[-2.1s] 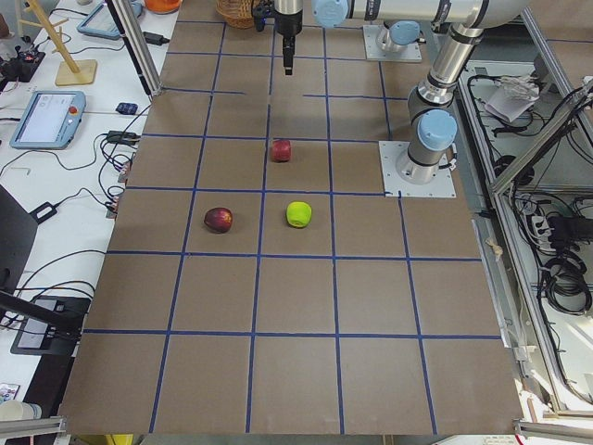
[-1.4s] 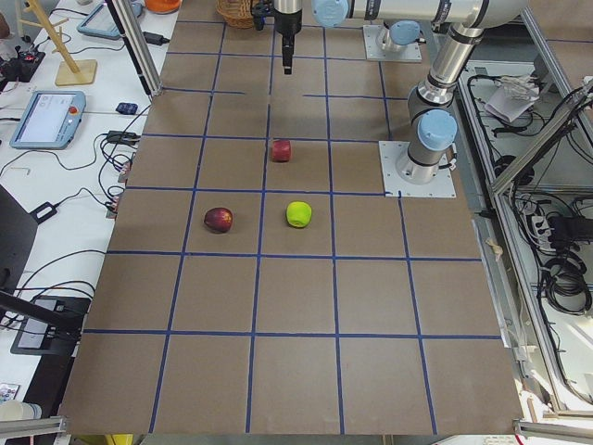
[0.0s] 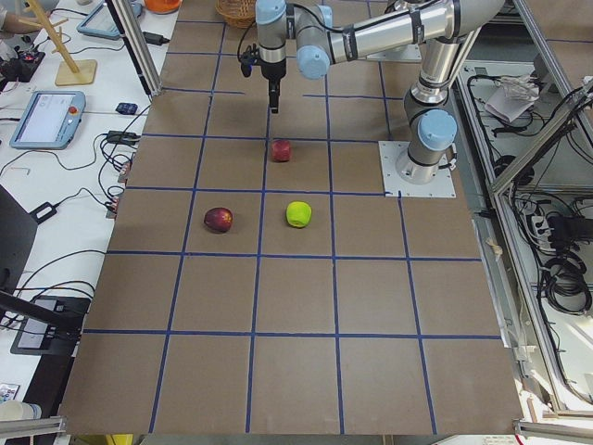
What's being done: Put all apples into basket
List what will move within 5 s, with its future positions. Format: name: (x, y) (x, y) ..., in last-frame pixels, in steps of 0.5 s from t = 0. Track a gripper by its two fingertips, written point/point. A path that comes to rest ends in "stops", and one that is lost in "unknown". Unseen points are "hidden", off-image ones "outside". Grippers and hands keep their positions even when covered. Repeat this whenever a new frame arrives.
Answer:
red apple: (281, 150) (281, 150) (281, 150) (280, 147) (277, 131) (275, 116) (273, 102) (274, 94) (276, 87) (276, 86) hidden
robot's left gripper: (275, 113)/(276, 95) (276, 139)/(277, 122) (279, 153)/(280, 135) (281, 160)/(282, 142) (282, 162)/(282, 145) (276, 149)/(276, 135) (274, 110)/(271, 96) (279, 93)/(274, 80) (272, 89)/(268, 72) (269, 100)/(268, 83) (269, 142)/(275, 123)
robot's right gripper: outside outside outside outside outside outside outside outside outside (268, 6)/outside (266, 48)/(267, 37)

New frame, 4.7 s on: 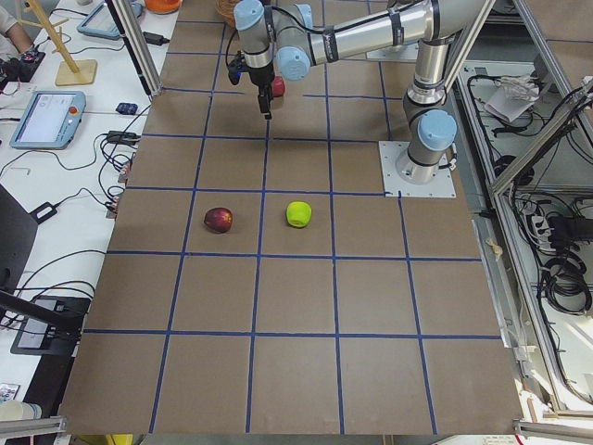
green apple: (298, 214) (298, 214) (298, 214) (298, 214) (298, 214) (297, 213) (292, 192) (283, 147) (273, 101) (271, 87) (272, 88)
robot's left gripper: (269, 116)/(270, 99) (269, 164)/(277, 143) (276, 198)/(285, 176) (285, 215)/(292, 192) (294, 225)/(299, 202) (295, 226)/(300, 206) (281, 209)/(284, 192) (263, 148)/(261, 133) (268, 102)/(262, 90) (276, 94)/(270, 83) (274, 87)/(267, 71)
robot's right gripper: (266, 22)/(268, 12) (268, 64)/(269, 52) (269, 83)/(270, 72) (273, 91)/(273, 79) (276, 96)/(275, 84) (277, 98)/(277, 86) (263, 75)/(264, 64) (241, 17)/(245, 7) outside stops

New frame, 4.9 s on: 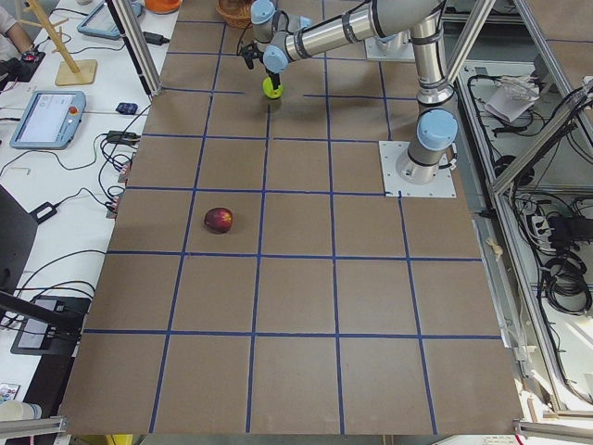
green apple: (272, 88) (272, 88) (272, 88) (272, 88) (272, 88) (272, 88) (272, 88) (272, 88) (262, 66) hidden hidden
dark red apple: (219, 220) (219, 220) (219, 220) (219, 220) (219, 220) (219, 220) (226, 211) (236, 199) (259, 163) (271, 123) (274, 85)
robot's left gripper: (276, 90)/(270, 75) (262, 91)/(256, 73) (240, 140)/(241, 119) (210, 183)/(222, 162) (202, 216)/(217, 196) (212, 230)/(225, 210) (218, 230)/(229, 211) (235, 213)/(241, 193) (264, 180)/(265, 161) (267, 132)/(267, 117) (274, 97)/(275, 83)
robot's right gripper: outside outside outside (248, 13)/(253, 2) (265, 54)/(266, 41) (270, 82)/(268, 69) (275, 94)/(273, 81) (276, 97)/(274, 85) (267, 83)/(265, 72) (243, 29)/(246, 19) outside

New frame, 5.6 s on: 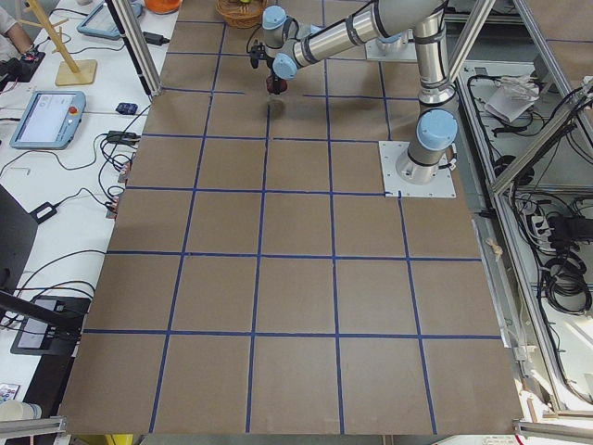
robot's left gripper: (277, 94)/(278, 80) (275, 92)/(275, 75) (282, 78)/(281, 61) (293, 71)/(294, 52) (289, 73)/(292, 55) (277, 69)/(281, 51) stops
robot's right gripper: outside (242, 3)/outside outside outside (253, 28)/(253, 17) (268, 67)/(266, 56) (271, 86)/(270, 75) (274, 94)/(273, 82) (276, 97)/(274, 87) (266, 85)/(266, 75) (241, 26)/(246, 16)

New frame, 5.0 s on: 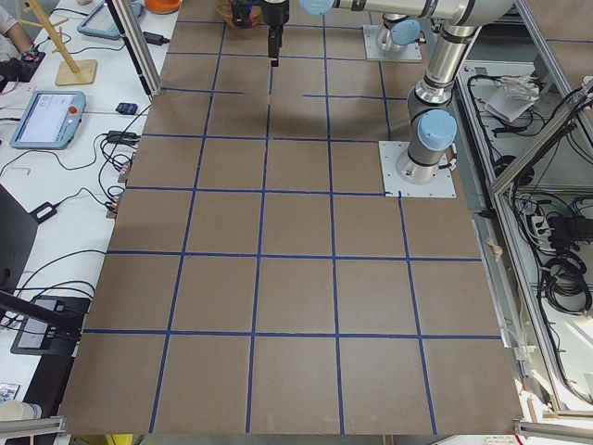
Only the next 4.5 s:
robot's right gripper: (241, 25)/(246, 15) (241, 2)/outside (244, 8)/outside (240, 13)/(243, 3) (241, 6)/outside outside outside outside outside outside

